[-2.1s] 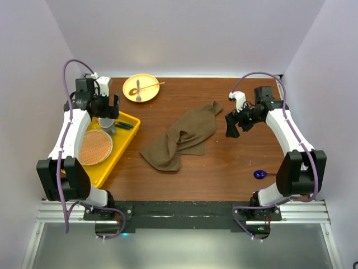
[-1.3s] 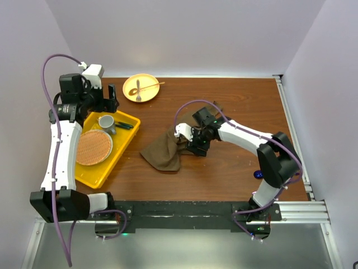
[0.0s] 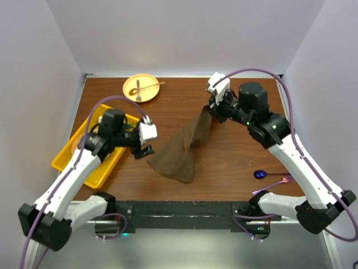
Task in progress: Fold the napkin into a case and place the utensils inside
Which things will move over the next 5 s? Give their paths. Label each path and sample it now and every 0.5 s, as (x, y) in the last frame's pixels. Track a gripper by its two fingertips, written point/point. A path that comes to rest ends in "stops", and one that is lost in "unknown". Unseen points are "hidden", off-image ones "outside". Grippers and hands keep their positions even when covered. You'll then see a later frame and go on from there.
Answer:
brown cloth napkin: (182, 147) (188, 136) (189, 135) (193, 134) (198, 136) (196, 143) (196, 144) (196, 144) (196, 134) (196, 121) (213, 107)
robot's left gripper: (152, 136)/(155, 151) (180, 157)/(177, 176) (197, 156)/(191, 173) (197, 153)/(197, 153) (175, 131)/(175, 131) (152, 124)/(158, 130) (150, 138)/(150, 150) (148, 148)/(146, 161) (150, 151)/(150, 153) (148, 91)/(148, 91) (153, 71)/(153, 71)
robot's right gripper: (206, 105)/(206, 105) (203, 90)/(203, 90) (206, 87)/(206, 87) (226, 90)/(227, 90) (248, 108)/(249, 108) (229, 122)/(230, 122) (230, 123)/(230, 123) (230, 124)/(230, 124) (230, 123)/(230, 123) (248, 86)/(249, 86) (280, 53)/(280, 53)

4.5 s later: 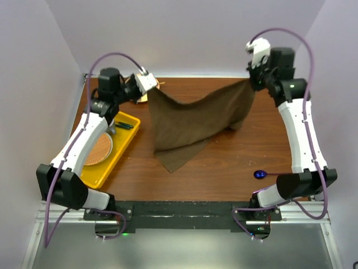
brown cloth napkin: (196, 120) (214, 107) (217, 120) (208, 141) (200, 142) (198, 143) (198, 143) (199, 151) (199, 158) (200, 160) (200, 163)
robot's left gripper: (148, 87)/(148, 87) (153, 72)/(153, 72) (143, 69)/(143, 69) (157, 82)/(157, 82) (162, 96)/(162, 96) (157, 100)/(157, 100) (153, 100)/(153, 100) (146, 121)/(146, 121) (142, 155)/(142, 155) (148, 170)/(148, 170) (150, 181)/(150, 181)
robot's right gripper: (251, 80)/(251, 80) (283, 54)/(283, 54) (297, 73)/(297, 72) (250, 92)/(250, 92) (233, 97)/(233, 97) (235, 93)/(235, 93) (231, 100)/(231, 100) (236, 120)/(236, 120) (242, 150)/(242, 150) (246, 158)/(246, 158) (249, 172)/(249, 172)

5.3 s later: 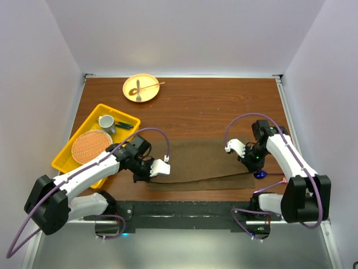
brown cloth napkin: (200, 164) (200, 166) (200, 166) (199, 149) stops
robot's left gripper: (150, 181)/(150, 181) (149, 184)/(149, 184) (150, 179)/(150, 179) (151, 159)/(151, 159) (152, 156)/(152, 156) (150, 161)/(150, 163) (152, 157)/(152, 163) (154, 159)/(154, 165) stops
robot's right gripper: (250, 172)/(250, 172) (249, 179)/(249, 179) (242, 175)/(242, 175) (241, 153)/(241, 153) (244, 160)/(244, 160) (246, 170)/(247, 165) (246, 169)/(248, 164) (246, 170)/(247, 166) (247, 166)/(247, 166) (246, 172)/(247, 165) (244, 171)/(245, 168)

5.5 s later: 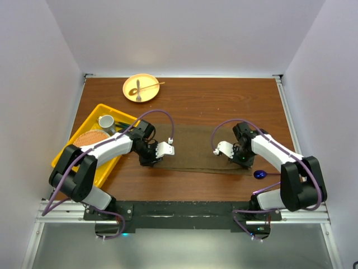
robot's left gripper: (153, 161)/(153, 166) (153, 164)/(153, 164) (153, 164)/(153, 164) (152, 164)/(152, 164) (155, 157)/(155, 161) (153, 163)/(153, 167) (153, 165)/(153, 165) (153, 158)/(153, 158) (151, 158)/(151, 158) (152, 153)/(152, 153) (152, 156)/(152, 156)
robot's right gripper: (245, 167)/(245, 167) (246, 167)/(246, 167) (242, 167)/(242, 167) (241, 173)/(241, 173) (239, 160)/(239, 160) (239, 160)/(239, 160) (239, 159)/(240, 159) (241, 156)/(241, 156) (241, 165)/(241, 164) (242, 159)/(242, 159) (241, 168)/(241, 168)

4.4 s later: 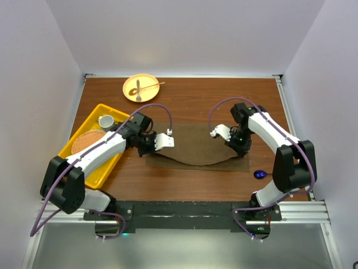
brown cloth napkin: (197, 147) (197, 148) (197, 149) (197, 149) (198, 150) (202, 147) (213, 140) stops
robot's left gripper: (153, 152)/(153, 152) (151, 156)/(151, 156) (152, 152)/(152, 152) (150, 158)/(150, 158) (153, 148)/(154, 159) (161, 149)/(163, 157) (171, 117)/(180, 131) (188, 88)/(199, 97) (198, 118)/(206, 114) (190, 115)/(197, 108) (185, 114)/(192, 107)
robot's right gripper: (241, 156)/(241, 156) (241, 168)/(241, 168) (242, 160)/(242, 160) (242, 171)/(242, 171) (234, 157)/(236, 151) (236, 150)/(241, 145) (237, 118)/(248, 110) (215, 85)/(223, 88) (202, 109)/(208, 118) (209, 112)/(214, 121) (236, 110)/(238, 121)

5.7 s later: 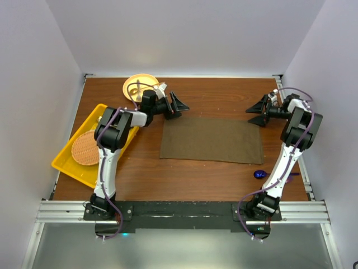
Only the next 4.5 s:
robot's left gripper: (181, 114)/(188, 108) (179, 114)/(186, 110) (169, 98)/(181, 104) (166, 105)/(178, 112) (165, 108)/(177, 115) stops
robot's right gripper: (246, 112)/(249, 122) (246, 113)/(250, 121) (261, 116)/(266, 119) (260, 138)/(266, 140) (259, 141)/(262, 142) (260, 140)/(260, 140) (266, 133)/(266, 134) (255, 133)/(260, 135) (256, 136)/(256, 137) (257, 133)/(262, 135)

